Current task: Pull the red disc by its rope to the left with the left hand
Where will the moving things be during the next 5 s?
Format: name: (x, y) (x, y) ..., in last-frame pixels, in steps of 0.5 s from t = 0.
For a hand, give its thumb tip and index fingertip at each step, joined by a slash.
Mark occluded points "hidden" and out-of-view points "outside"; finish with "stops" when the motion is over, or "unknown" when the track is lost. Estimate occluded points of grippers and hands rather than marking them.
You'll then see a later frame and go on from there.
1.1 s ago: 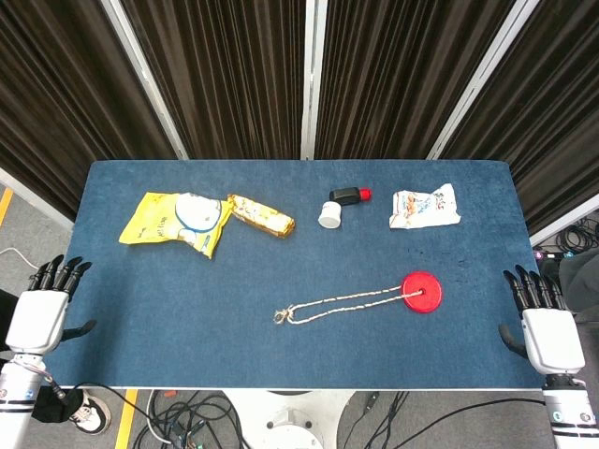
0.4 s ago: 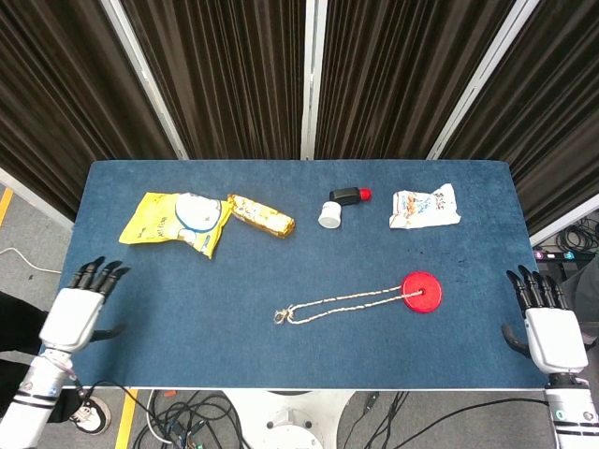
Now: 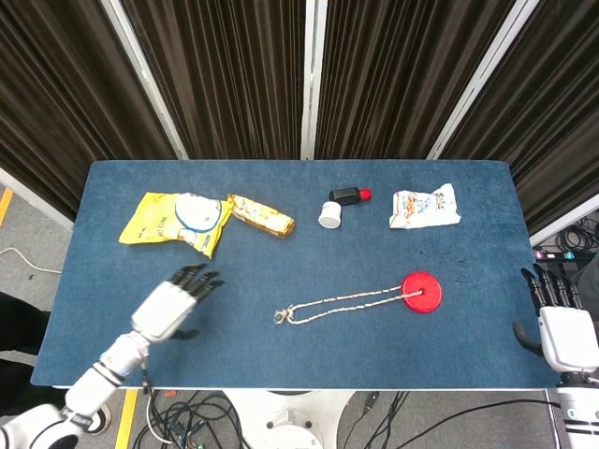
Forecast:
red disc: (421, 292) (421, 292) (421, 292) (421, 292) (417, 292) (398, 294) (382, 296) (328, 296) (216, 284) (169, 277) (159, 276)
beige braided rope: (341, 305) (341, 305) (341, 305) (341, 305) (338, 305) (326, 307) (309, 303) (253, 287) (142, 263) (97, 258) (113, 257)
left robot hand: (198, 332)/(225, 282) (272, 352)/(315, 316) (276, 345)/(320, 313) (272, 345)/(312, 313) (266, 343)/(305, 311) (259, 340)/(293, 311) (255, 321)/(261, 309) (202, 296)/(204, 285) (91, 265)/(93, 252) (43, 258)/(43, 245) (72, 263)/(73, 250)
right robot hand: (515, 323)/(522, 269) (533, 325)/(546, 271) (542, 325)/(561, 269) (541, 325)/(559, 269) (539, 324)/(558, 269) (537, 323)/(555, 269) (533, 322)/(549, 269) (527, 321)/(541, 268) stops

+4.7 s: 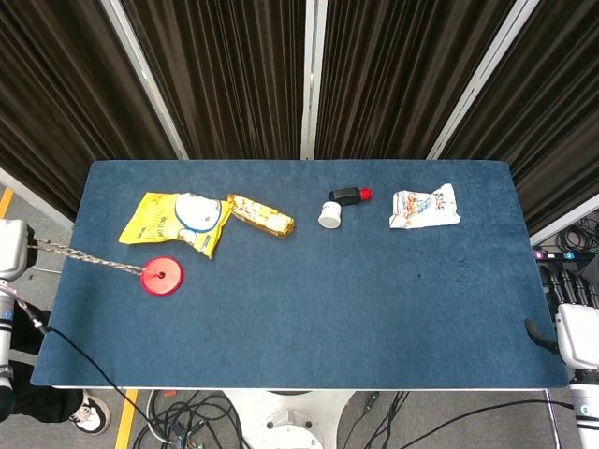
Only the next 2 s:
beige braided rope: (88, 258) (130, 256) (159, 259) (164, 265) (164, 265)
left robot hand: (33, 259)/(33, 246) (98, 265)/(99, 252) (142, 280)/(153, 249) (134, 297)/(147, 238) (109, 298)/(109, 235)

